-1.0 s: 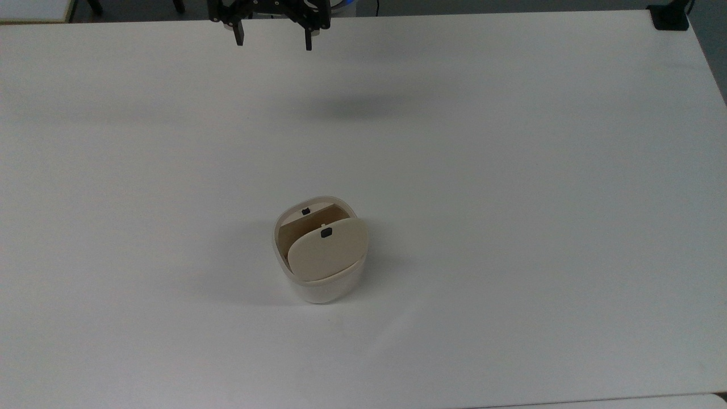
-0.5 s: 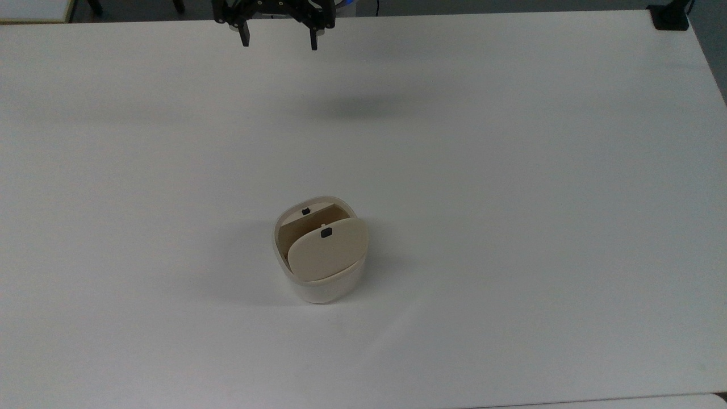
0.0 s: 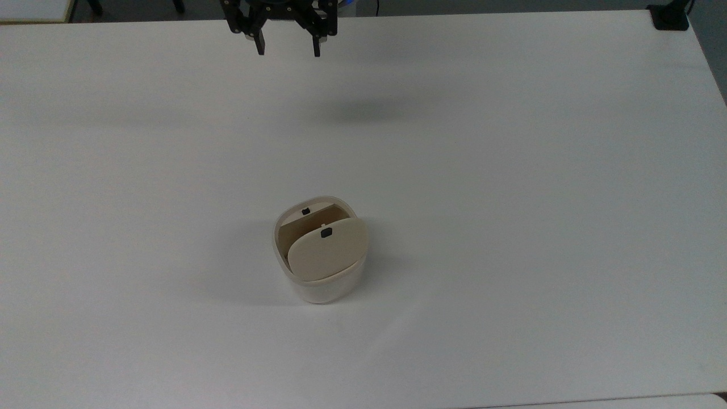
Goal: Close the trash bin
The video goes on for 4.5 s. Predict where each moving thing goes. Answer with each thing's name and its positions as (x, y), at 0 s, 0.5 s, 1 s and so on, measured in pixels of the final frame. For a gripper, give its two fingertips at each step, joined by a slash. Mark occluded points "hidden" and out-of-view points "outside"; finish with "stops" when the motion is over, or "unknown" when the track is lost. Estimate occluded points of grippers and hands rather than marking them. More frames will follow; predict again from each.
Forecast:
gripper: (265, 51)/(317, 52) (300, 120)/(301, 120) (332, 203)/(333, 203) (338, 248)/(339, 248) (325, 242)/(325, 242) (318, 218)/(319, 218) (318, 218)/(319, 218) (318, 218)/(319, 218) (308, 126)/(319, 125) (252, 42)/(310, 40)

